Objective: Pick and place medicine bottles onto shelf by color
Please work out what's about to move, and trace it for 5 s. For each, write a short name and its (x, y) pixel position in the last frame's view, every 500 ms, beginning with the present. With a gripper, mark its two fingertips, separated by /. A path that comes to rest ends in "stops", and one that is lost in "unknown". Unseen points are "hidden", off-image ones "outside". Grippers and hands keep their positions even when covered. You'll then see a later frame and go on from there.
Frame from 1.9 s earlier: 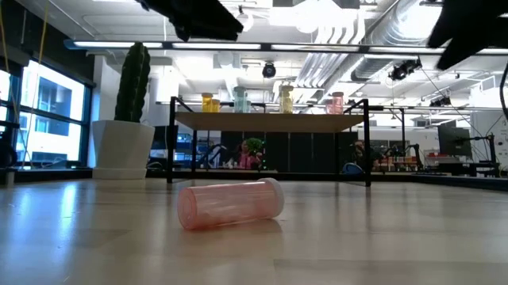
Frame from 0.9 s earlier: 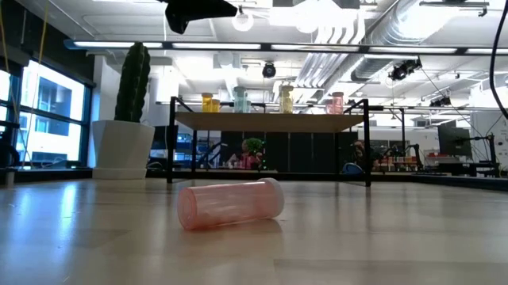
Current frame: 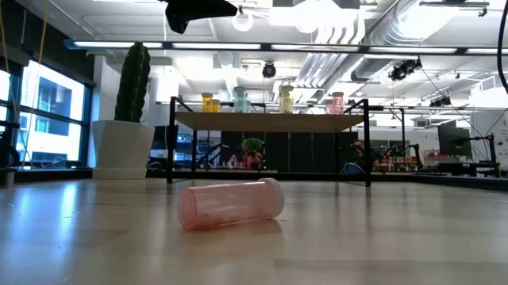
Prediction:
yellow medicine bottle: hidden hidden hidden hidden hidden (290, 62) (250, 59) (244, 59) (241, 59) (239, 59) (237, 59)
robot's left gripper: (238, 12)/outside (238, 12)/outside (236, 19)/(239, 1) (227, 34)/(221, 14) (196, 77)/(178, 62) (201, 78)/(186, 57) (217, 89)/(209, 73) (228, 82)/(224, 67) (232, 83)/(232, 70) (236, 74)/(235, 63) (236, 69)/(234, 64)
robot's right gripper: outside outside outside outside (439, 60)/(440, 84) (289, 37)/(293, 57) (260, 43)/(264, 60) (251, 44)/(254, 56) (246, 48)/(248, 58) stops

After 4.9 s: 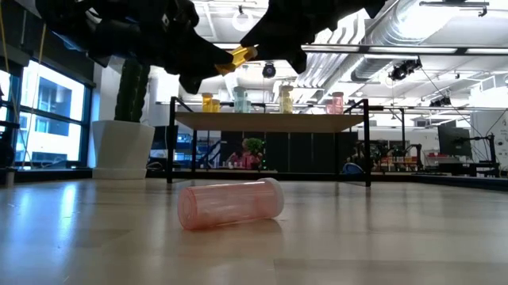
yellow medicine bottle: (237, 59) (237, 59) (237, 59) (238, 37) (230, 1) hidden hidden hidden hidden (238, 2) (241, 24)
robot's left gripper: (236, 70)/(234, 63) (236, 70)/(234, 64) (236, 70)/(234, 65) (241, 44)/(241, 38) outside outside outside outside outside outside (241, 48)/(242, 39)
robot's right gripper: (243, 47)/(246, 57) (243, 50)/(246, 59) (239, 40)/(245, 59) outside/(258, 9) outside outside outside outside outside outside (230, 7)/(232, 14)

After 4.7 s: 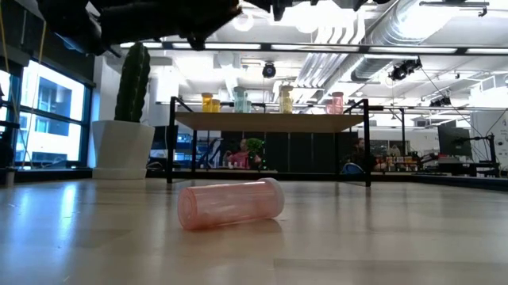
yellow medicine bottle: (238, 2) (242, 40) (239, 84) (222, 90) (218, 85) (215, 82) (216, 83) (217, 86) (211, 81) (203, 73) (198, 73)
robot's left gripper: (240, 10)/(240, 2) (238, 61)/(238, 53) (219, 79)/(218, 72) (213, 81)/(210, 70) (214, 81)/(210, 70) (215, 75)/(213, 68) (215, 75)/(213, 68) (215, 79)/(215, 74) (213, 81)/(213, 77) (200, 65)/(201, 62) (194, 65)/(196, 63)
robot's right gripper: outside (237, 34)/(240, 40) (234, 81)/(237, 87) (218, 87)/(221, 93) (209, 76)/(213, 82) (209, 76)/(213, 82) (209, 76)/(213, 83) (210, 73)/(217, 86) (216, 76)/(223, 89) (230, 45)/(234, 58) (244, 54)/(251, 64)

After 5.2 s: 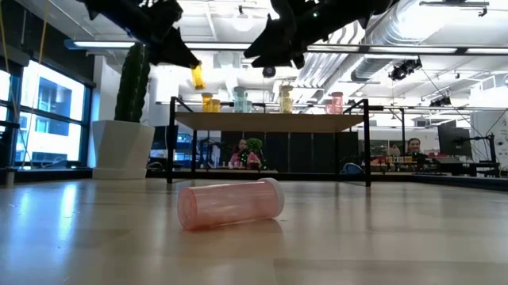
yellow medicine bottle: (197, 74) (203, 97) stops
robot's left gripper: (195, 65)/(197, 63) (201, 87)/(203, 85) (201, 90)/(203, 88) (202, 89)/(204, 87) (201, 85)/(205, 83) (199, 79)/(202, 75) (198, 60)/(195, 51) (177, 45)/(172, 27) (188, 88)/(185, 58) (218, 158)/(215, 134) (229, 198)/(229, 193)
robot's right gripper: (245, 56)/(252, 66) (246, 57)/(252, 66) (245, 57)/(252, 67) (245, 57)/(252, 66) (245, 57)/(252, 67) (246, 57)/(252, 67) (258, 47)/(264, 59) (266, 41)/(271, 58) (282, 46)/(286, 65) (290, 44)/(295, 64) (296, 35)/(299, 57)

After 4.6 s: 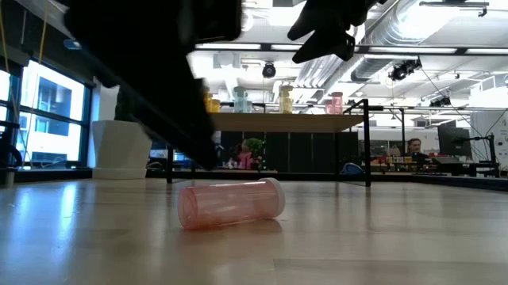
pink medicine bottle: (231, 204) (240, 205) (259, 206) (261, 206) (269, 205) (280, 202) (315, 171) (391, 80) (389, 35) (376, 25) (363, 14)
robot's left gripper: (224, 172)/(220, 153) (222, 210)/(222, 210) (236, 210)/(230, 217) (252, 199)/(232, 214) (263, 204)/(244, 219) (265, 208)/(254, 218) (285, 196)/(279, 202) (369, 109)/(374, 106) (377, 53)/(383, 46) (362, 37)/(367, 31) (357, 31)/(361, 25)
robot's right gripper: (291, 41)/(295, 62) (296, 35)/(299, 58) (297, 37)/(300, 59) (297, 37)/(300, 59) (297, 37)/(300, 59) (297, 37)/(300, 59) (309, 13)/(310, 39) outside/(348, 16) outside/(365, 4) outside/(368, 4) outside/(363, 9)

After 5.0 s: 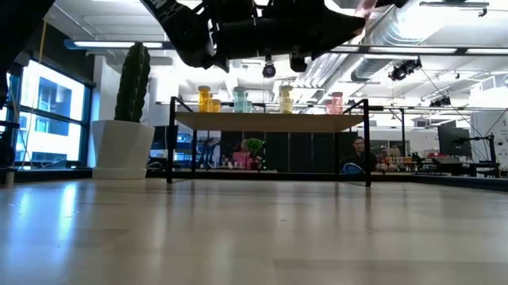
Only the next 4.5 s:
pink medicine bottle: (363, 14) (362, 14) (362, 15) (361, 18) (358, 21) (354, 27) (350, 54) (345, 87) (342, 99) (343, 100)
robot's left gripper: (357, 31)/(361, 25) (356, 31)/(361, 26) (355, 32)/(360, 26) (353, 38)/(360, 28) (344, 56)/(354, 42) (333, 67)/(343, 56) (295, 29)/(299, 16) (247, 46)/(251, 35) (244, 50)/(248, 39) (244, 50)/(248, 39)
robot's right gripper: outside/(363, 9) outside/(364, 6) outside/(364, 5) outside/(364, 5) (363, 4)/(361, 9) (355, 20)/(356, 24) (355, 41)/(357, 44) (344, 77)/(346, 80) (339, 90)/(342, 92) (340, 90)/(343, 92)

